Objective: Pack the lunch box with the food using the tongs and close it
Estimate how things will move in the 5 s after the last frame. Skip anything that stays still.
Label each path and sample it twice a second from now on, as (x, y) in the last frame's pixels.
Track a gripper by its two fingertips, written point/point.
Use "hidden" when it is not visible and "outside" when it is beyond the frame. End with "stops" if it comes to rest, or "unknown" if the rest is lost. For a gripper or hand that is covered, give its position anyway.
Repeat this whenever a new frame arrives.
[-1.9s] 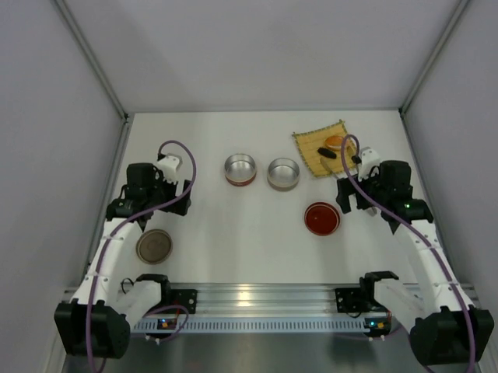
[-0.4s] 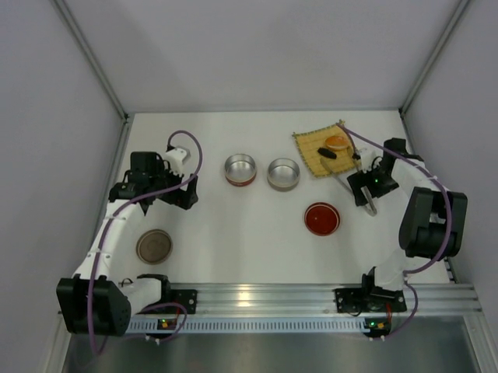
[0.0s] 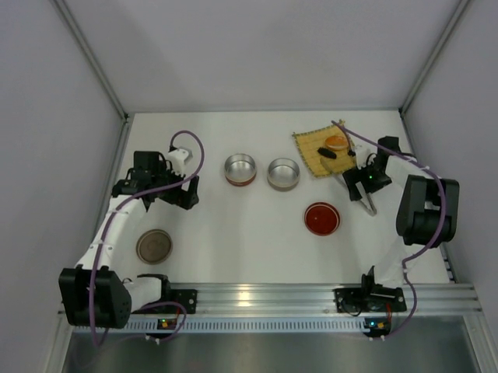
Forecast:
metal tongs: (352, 182) (354, 181) (366, 186) (374, 176) (374, 164) (371, 158) (372, 148) (368, 145) (364, 146) (364, 148) (365, 144)
robot's right gripper: (351, 199)/(371, 188) (350, 194)/(367, 185) (360, 197)/(369, 192) (372, 185)/(381, 179) (374, 172)/(384, 166) (369, 166)/(378, 161) (368, 156)/(376, 150) (364, 154)/(372, 147) (361, 156)/(370, 149) (363, 159)/(368, 154) (365, 151)/(370, 147)

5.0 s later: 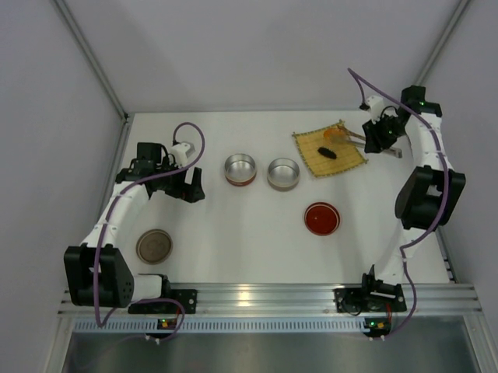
metal tongs: (366, 143) (343, 140) (283, 157) (270, 162) (270, 170) (270, 172) (269, 168) (303, 155) (339, 141) (353, 156) (355, 161)
round orange food piece: (335, 134) (308, 129) (246, 152) (237, 158) (239, 166) stops
robot's left gripper: (184, 188)/(204, 196) (171, 181)/(192, 184) (168, 185)/(188, 186) (169, 189)/(188, 191) (169, 190)/(188, 192) (169, 190)/(188, 192) (169, 190)/(188, 192) (169, 190)/(188, 192) (169, 191)/(188, 195) (172, 194)/(189, 198) (173, 196)/(190, 199)
robot's right gripper: (365, 151)/(370, 147) (343, 149)/(348, 144) (283, 166)/(287, 160) (269, 170)/(273, 165) (271, 179)/(275, 174) (272, 181)/(276, 176) (268, 179)/(275, 170) (271, 175)/(276, 167) (334, 150)/(341, 145) (355, 165)/(361, 160) (355, 171)/(361, 166)

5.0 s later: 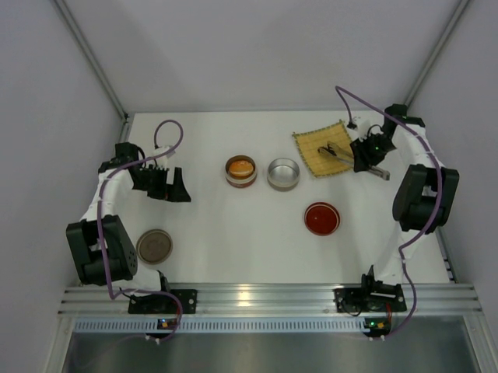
metal tongs: (355, 162) (356, 156) (356, 158) (358, 153) (329, 160) (319, 167) (320, 167) (344, 159) (362, 172) (364, 175) (357, 180)
dark oblong food piece: (327, 152) (327, 153) (328, 153) (325, 149) (292, 157) (284, 167) (285, 171) stops
robot's right gripper: (355, 171)/(361, 166) (357, 165)/(363, 160) (357, 166)/(361, 163) (359, 160)/(362, 157) (327, 170)/(329, 167) (321, 174)/(323, 171) (317, 178)/(322, 172) (319, 173)/(324, 168) (360, 178)/(367, 177) (360, 180)/(366, 179) (352, 189)/(363, 187)

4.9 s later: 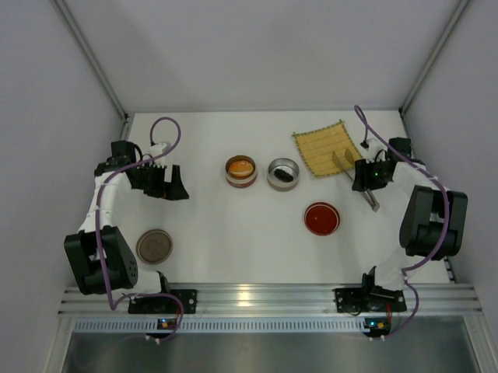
round red lid: (321, 218) (321, 218) (321, 218) (321, 218) (321, 218) (321, 218) (319, 216) (313, 211) (304, 204) (295, 197) (282, 173)
robot's left gripper: (169, 192)/(188, 196) (167, 191)/(186, 196) (166, 192)/(185, 198) (165, 194)/(184, 201) (166, 195)/(185, 202) (166, 195)/(185, 203) (166, 196)/(185, 203) (166, 196)/(185, 203) (166, 196)/(185, 203) (185, 201)/(198, 211) (207, 194)/(219, 213)
robot's right gripper: (353, 188)/(362, 186) (351, 193)/(366, 189) (350, 194)/(370, 187) (345, 205)/(350, 195) (338, 246)/(336, 236) (333, 240)/(330, 230) (326, 233)/(324, 226) (322, 233)/(322, 232) (314, 234)/(314, 233) (298, 211)/(298, 211) (285, 187)/(285, 187)

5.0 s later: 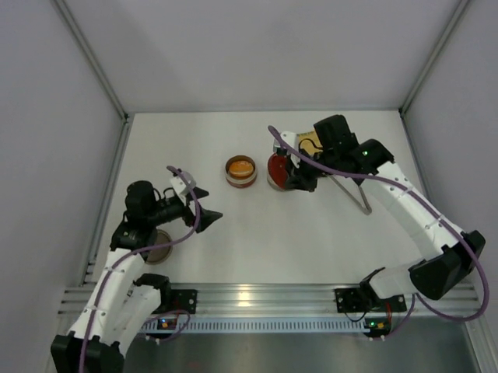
round red lid: (281, 171) (277, 175) (273, 177) (269, 179) (268, 176) (250, 166) (227, 160) (237, 168) (243, 166) (250, 164) (254, 164)
robot's left gripper: (209, 193)/(222, 213) (238, 188)/(252, 211) (254, 178)/(268, 199) (264, 176)/(272, 188) (264, 179)/(265, 179) (243, 161)/(244, 162) (221, 156)/(222, 157) (231, 166)/(231, 167) (239, 166)/(239, 166) (246, 165)/(247, 165) (251, 167)/(251, 167)
robot's right gripper: (283, 187)/(283, 186) (276, 188)/(276, 187) (269, 188)/(270, 188) (266, 189)/(266, 189) (265, 191)/(269, 180) (312, 160)/(328, 147) (322, 176)/(339, 162) (303, 177)/(322, 169) (272, 171)/(291, 162) (259, 164)/(276, 153) (253, 163)/(261, 158)

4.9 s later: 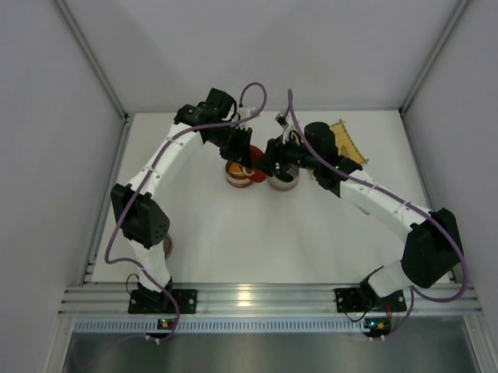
round red lid: (254, 164) (255, 166) (257, 169) (258, 169) (263, 166) (267, 162) (268, 161) (266, 163) (262, 164) (253, 165) (233, 160)
robot's left gripper: (250, 167)/(251, 167) (250, 169)/(250, 169) (252, 170)/(253, 170) (255, 166)/(256, 167) (253, 168)/(256, 168) (250, 169)/(257, 170) (250, 167)/(260, 169) (252, 166)/(261, 167) (257, 164)/(260, 164) (251, 166)/(251, 166) (229, 158)/(230, 158)
robot's right gripper: (253, 164)/(262, 157) (252, 165)/(255, 163) (257, 164)/(259, 164) (263, 161)/(264, 163) (272, 155)/(273, 157) (274, 153)/(275, 155) (273, 153)/(274, 155) (269, 155)/(270, 157) (266, 157)/(268, 159) (264, 149)/(274, 158) (319, 142)/(338, 146)

